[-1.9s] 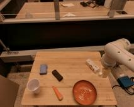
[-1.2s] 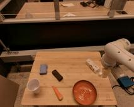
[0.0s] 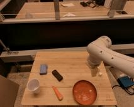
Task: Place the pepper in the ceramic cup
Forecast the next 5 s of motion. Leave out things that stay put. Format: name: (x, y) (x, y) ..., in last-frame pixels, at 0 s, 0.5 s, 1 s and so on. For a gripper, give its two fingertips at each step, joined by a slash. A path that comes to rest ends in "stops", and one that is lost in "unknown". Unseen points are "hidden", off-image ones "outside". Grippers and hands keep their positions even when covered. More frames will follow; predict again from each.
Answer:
robot's right gripper: (92, 76)/(86, 62) (90, 77)/(82, 63) (88, 76)/(78, 63) (85, 76)/(74, 64) (82, 76)/(71, 65) (80, 77)/(67, 67) (78, 78)/(65, 68) (77, 78)/(63, 69) (75, 78)/(61, 70) (73, 79)/(58, 72) (72, 80)/(56, 73)

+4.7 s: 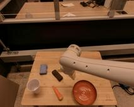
robot's right gripper: (73, 79)/(58, 72) (71, 80)/(56, 74) (69, 81)/(53, 76) (68, 83)/(52, 78) (66, 85)/(50, 81) (65, 86)/(49, 83) (64, 87)/(49, 85) (64, 88)/(49, 86) stops

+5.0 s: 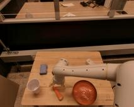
robot's right gripper: (64, 88)/(49, 87) (64, 88)/(50, 87) (65, 88)/(51, 87) (65, 88)/(51, 87) (66, 88)/(52, 87) (66, 88)/(52, 87) stops

